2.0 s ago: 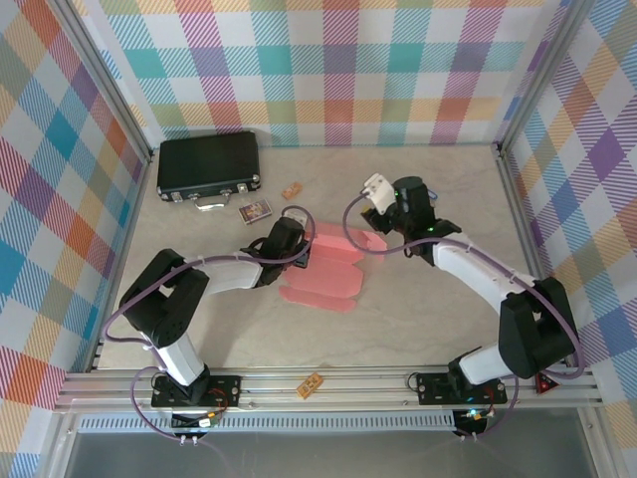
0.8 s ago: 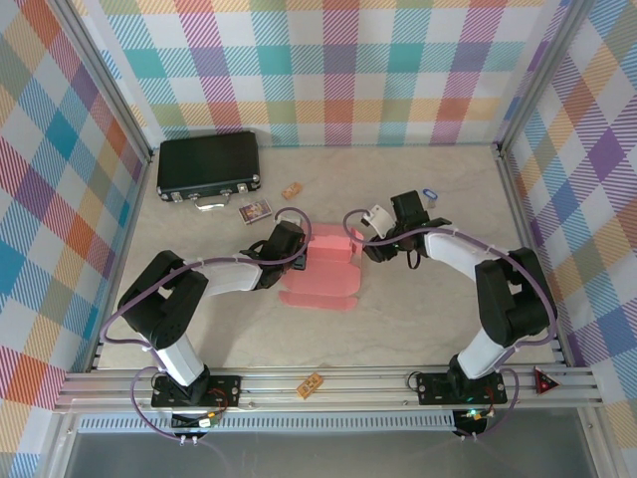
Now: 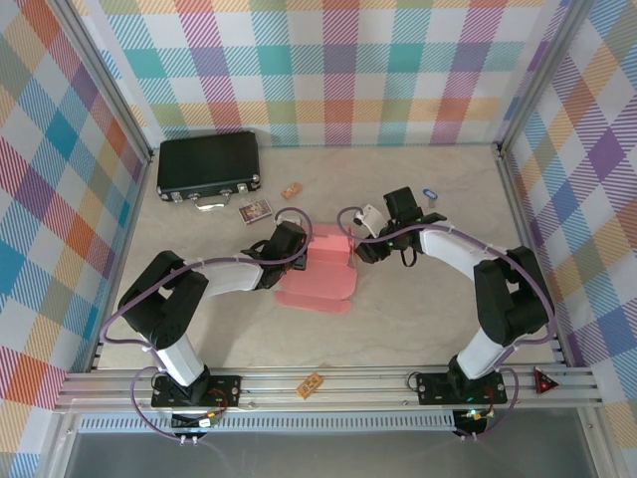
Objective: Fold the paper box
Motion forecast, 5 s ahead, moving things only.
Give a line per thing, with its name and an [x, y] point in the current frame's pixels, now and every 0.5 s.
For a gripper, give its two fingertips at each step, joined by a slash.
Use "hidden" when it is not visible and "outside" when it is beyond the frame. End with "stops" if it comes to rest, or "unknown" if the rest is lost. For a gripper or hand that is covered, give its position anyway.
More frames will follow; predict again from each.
pink paper box: [320, 266] [324, 265] [324, 265] [326, 265] [327, 265] [329, 264] [330, 263] stops
robot's right gripper: [358, 252]/[368, 241] [369, 250]/[381, 239] [372, 258]/[384, 248] [362, 256]/[372, 246] [356, 252]/[366, 244] [349, 243]/[360, 236] [346, 240]/[356, 235] [349, 235]/[355, 232] [351, 233]/[355, 231] [353, 231]/[355, 231] [354, 234]/[361, 232]

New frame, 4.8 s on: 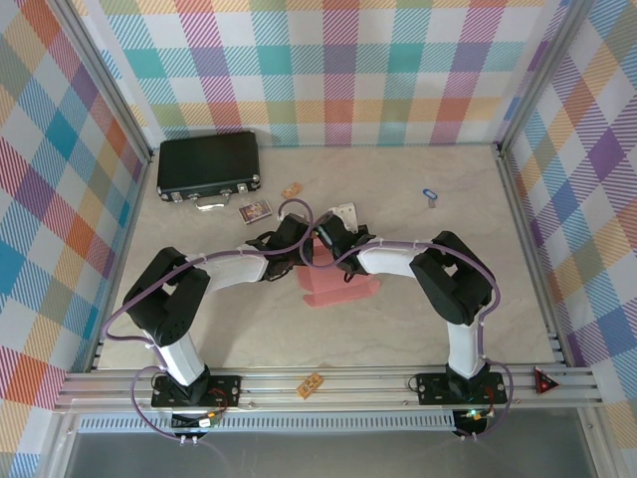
pink paper box: [334, 261] [331, 262] [334, 259] [343, 247] [343, 248] [343, 258] [344, 260] [344, 258] [346, 257] [348, 255] [349, 251]
robot's left gripper: [303, 249]/[304, 249] [303, 249]/[303, 249] [305, 247]/[305, 247] [310, 247]/[310, 247] [304, 257]/[305, 257] [310, 277]/[310, 277] [319, 285]/[320, 281] [320, 287]/[320, 283] [318, 293]/[321, 279] [312, 292]/[321, 269] [288, 282]/[301, 257]
robot's right gripper: [355, 231]/[358, 231] [353, 242]/[369, 238] [345, 247]/[369, 237] [358, 235]/[387, 226] [384, 237]/[413, 234] [394, 243]/[423, 240] [392, 244]/[421, 241] [383, 252]/[406, 254] [379, 253]/[387, 254] [382, 248]/[384, 248] [385, 225]/[387, 225]

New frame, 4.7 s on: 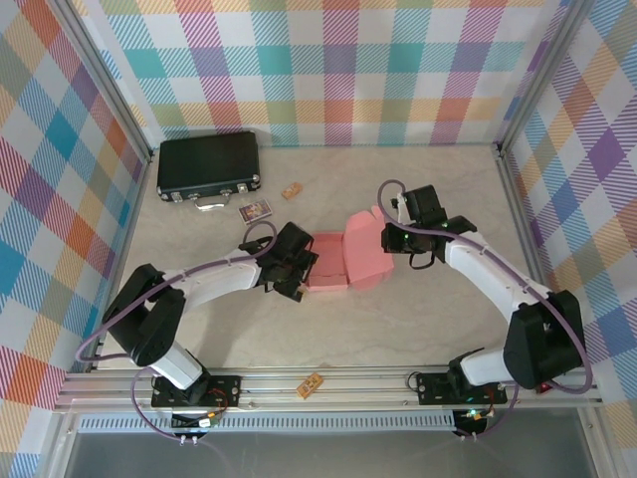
pink paper box: [348, 254] [349, 250] [350, 246] stops
robot's left gripper: [303, 290]/[313, 265] [275, 276]/[292, 253] [254, 252]/[279, 241] [271, 260]/[285, 257] [285, 263]/[292, 262] [303, 267]/[308, 266] [313, 278]/[318, 277] [312, 277]/[317, 276] stops
robot's right gripper: [385, 240]/[387, 240] [381, 221]/[383, 220] [368, 210]/[369, 208] [347, 218]/[351, 205] [356, 202]/[370, 180] [386, 254]/[409, 249] [383, 266]/[404, 270] [378, 262]/[389, 264] [375, 257]/[382, 258] stops

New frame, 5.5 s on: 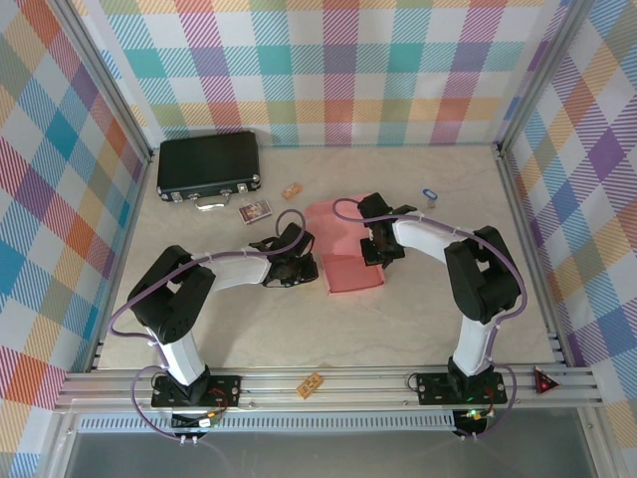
robot's right gripper: [377, 259]/[379, 259] [380, 259]/[381, 258] [380, 259]/[382, 258] [379, 259]/[382, 258] [378, 260]/[387, 258] [382, 271]/[391, 269] [386, 273]/[389, 272] stops

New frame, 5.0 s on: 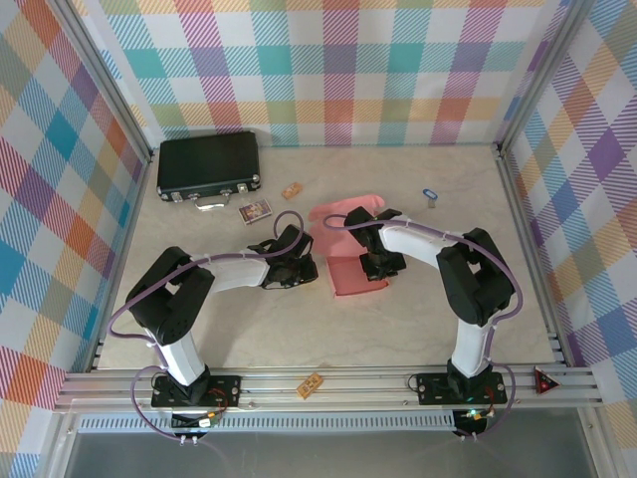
key with blue tag: [430, 197] hidden hidden hidden [430, 197] [430, 197] [430, 197] hidden hidden [430, 242] [430, 242]
robot's left gripper: [309, 275]/[313, 274] [302, 273]/[307, 272] [290, 259]/[295, 259] [274, 255]/[280, 254] [270, 260]/[276, 259] [268, 261]/[275, 261] [268, 261]/[275, 261] [271, 262]/[278, 262] [275, 263]/[282, 263] stops
robot's right gripper: [385, 275]/[388, 275] [379, 274]/[392, 272] [391, 253]/[406, 253] [420, 218]/[432, 219] [426, 195]/[438, 195] [425, 204]/[436, 204] [427, 204]/[432, 204] [431, 222]/[436, 222] [425, 251]/[434, 251] [425, 242]/[435, 243] [426, 241]/[433, 242]

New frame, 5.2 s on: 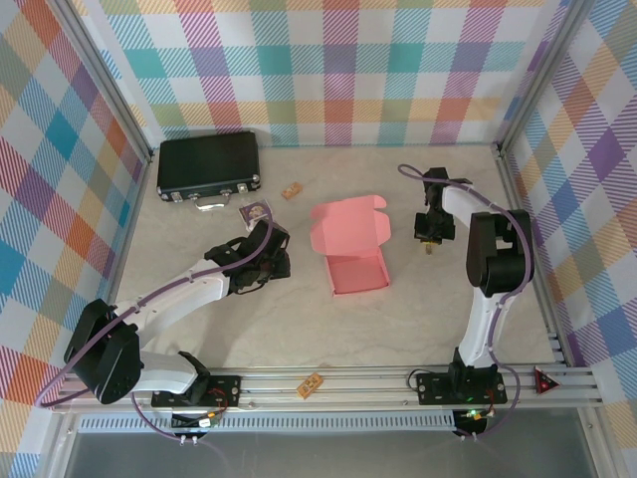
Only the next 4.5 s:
key with blue tag: [430, 242] [431, 234] hidden hidden hidden hidden [351, 278] stops
robot's left gripper: [276, 263]/[283, 263] [276, 263]/[283, 263] [276, 263]/[283, 263] [277, 265]/[284, 264] [278, 266]/[284, 265] [278, 266]/[285, 265] [278, 266]/[286, 265] [288, 231]/[306, 230] [290, 213]/[307, 213] [306, 215]/[316, 215]
robot's right gripper: [428, 242]/[430, 242] [432, 231]/[432, 231] [397, 238]/[397, 238] [366, 271]/[367, 271] [360, 274]/[361, 274] [352, 263]/[358, 262] [355, 255]/[363, 253] [383, 227]/[397, 228] [374, 220]/[387, 221] [373, 220]/[380, 220]

